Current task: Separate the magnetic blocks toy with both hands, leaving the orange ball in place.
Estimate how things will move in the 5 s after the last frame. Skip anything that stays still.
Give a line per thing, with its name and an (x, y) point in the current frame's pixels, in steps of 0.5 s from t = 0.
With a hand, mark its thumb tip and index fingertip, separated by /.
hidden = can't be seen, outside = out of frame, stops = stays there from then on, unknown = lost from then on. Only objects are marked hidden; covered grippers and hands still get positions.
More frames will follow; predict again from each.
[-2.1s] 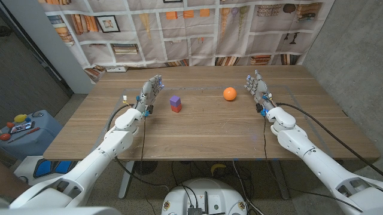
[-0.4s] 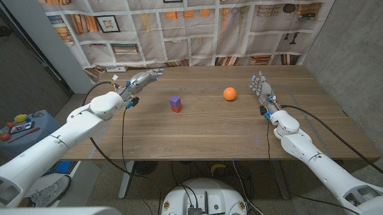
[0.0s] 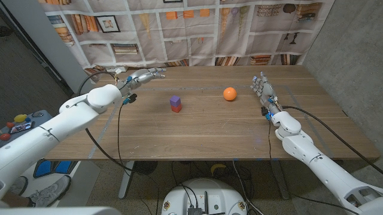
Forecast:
left robot hand: (165, 76)/(166, 70) (167, 81)/(168, 72) (166, 85)/(169, 74) (165, 90)/(171, 77) (165, 94)/(173, 81) (166, 97)/(175, 84) (167, 100)/(176, 87) (169, 103)/(178, 90) (172, 105)/(179, 93) stops

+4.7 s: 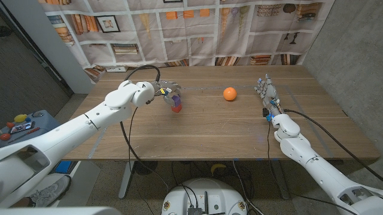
purple magnetic block: (175, 101) (176, 100) (176, 100) (174, 99) (173, 97) (175, 94) (177, 92) (179, 90) (182, 88) (184, 86) (186, 84)
red magnetic block: (177, 107) (177, 106) (176, 106) (175, 105) (174, 102) (177, 100) (180, 97) (183, 95) (187, 93) (190, 90) (193, 86)
left robot hand: (174, 106)/(180, 96) (174, 105)/(179, 95) (174, 104)/(178, 95) (173, 103)/(176, 94) (173, 101)/(176, 91) (174, 98)/(177, 89) (177, 96)/(178, 87) (179, 93)/(179, 84) (182, 92)/(181, 82) (185, 89)/(182, 80) (187, 87)/(183, 78)
right robot hand: (266, 74)/(260, 79) (266, 74)/(260, 79) (266, 74)/(260, 79) (266, 74)/(259, 78) (266, 73)/(259, 78) (265, 73)/(259, 78) (265, 73)/(258, 78) (263, 72)/(256, 77) (262, 71)/(255, 75) (260, 71)/(254, 75) (255, 72)/(250, 76)

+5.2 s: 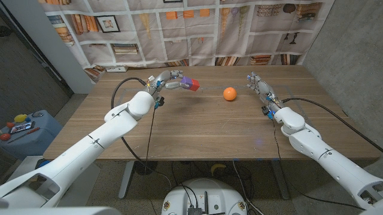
purple magnetic block: (187, 82) (189, 81) (191, 79) (193, 78) (197, 77) (201, 76) (205, 75) (207, 75) (209, 75) (211, 75) (212, 76)
red magnetic block: (194, 85) (196, 82) (199, 81) (202, 79) (206, 78) (210, 77) (214, 76) (216, 75) (218, 75) stops
left robot hand: (188, 85)/(184, 77) (190, 83)/(185, 75) (191, 81)/(187, 74) (194, 80)/(190, 73) (197, 79)/(194, 72) (201, 78)/(198, 71) (205, 76)/(202, 70) (207, 76)/(204, 70) (209, 76)/(206, 70) (211, 76)/(208, 70) (212, 76)/(209, 71)
right robot hand: (253, 73)/(248, 76) (248, 74)/(245, 76) (242, 74)/(242, 73) (239, 77)/(240, 72) (237, 78)/(238, 71) (236, 80)/(237, 71) (233, 81)/(234, 72) (231, 80)/(231, 72) (228, 79)/(228, 71) (225, 79)/(226, 71) (223, 79)/(226, 71)

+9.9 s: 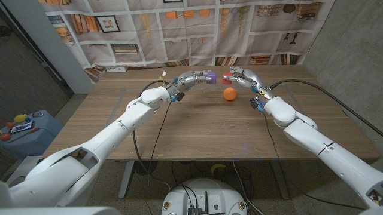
purple magnetic block: (211, 78) (206, 81) (202, 83) (197, 86) (193, 89) (191, 92) (190, 96) (189, 99) (189, 101) stops
red magnetic block: (227, 78) (229, 80) (231, 84) (231, 88) (231, 92) (232, 97) (233, 102) (234, 105) (234, 108) (234, 110) (233, 112)
left robot hand: (211, 79)/(209, 73) (207, 82)/(205, 75) (202, 85)/(200, 77) (197, 89)/(196, 80) (193, 92)/(193, 83) (190, 95)/(191, 86) (190, 99)/(190, 90) (189, 102)/(189, 93) (189, 104)/(189, 95) (189, 106)/(189, 97) (189, 107)/(189, 98)
right robot hand: (223, 78)/(230, 72) (224, 79)/(232, 73) (226, 84)/(233, 76) (226, 89)/(233, 81) (226, 94)/(233, 85) (227, 99)/(233, 90) (229, 104)/(234, 95) (230, 108)/(234, 98) (230, 111)/(233, 101) (229, 114)/(233, 103) (229, 116)/(232, 104)

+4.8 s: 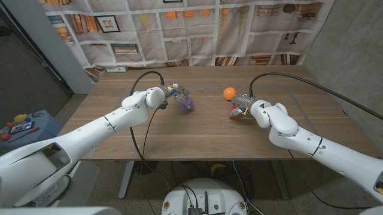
left robot hand: (189, 107)/(189, 98) (189, 107)/(189, 97) (189, 106)/(188, 96) (189, 106)/(188, 96) (189, 106)/(189, 97) (189, 106)/(189, 98) (190, 107)/(190, 97) (190, 106)/(190, 97) (189, 105)/(188, 95) (188, 102)/(185, 93) (186, 98)/(183, 90)
right robot hand: (229, 116)/(233, 105) (228, 117)/(232, 104) (227, 118)/(231, 104) (225, 118)/(231, 104) (225, 118)/(231, 103) (224, 117)/(231, 103) (222, 115)/(231, 101) (221, 113)/(231, 100) (220, 112)/(231, 99) (220, 111)/(231, 98) (220, 108)/(231, 95)

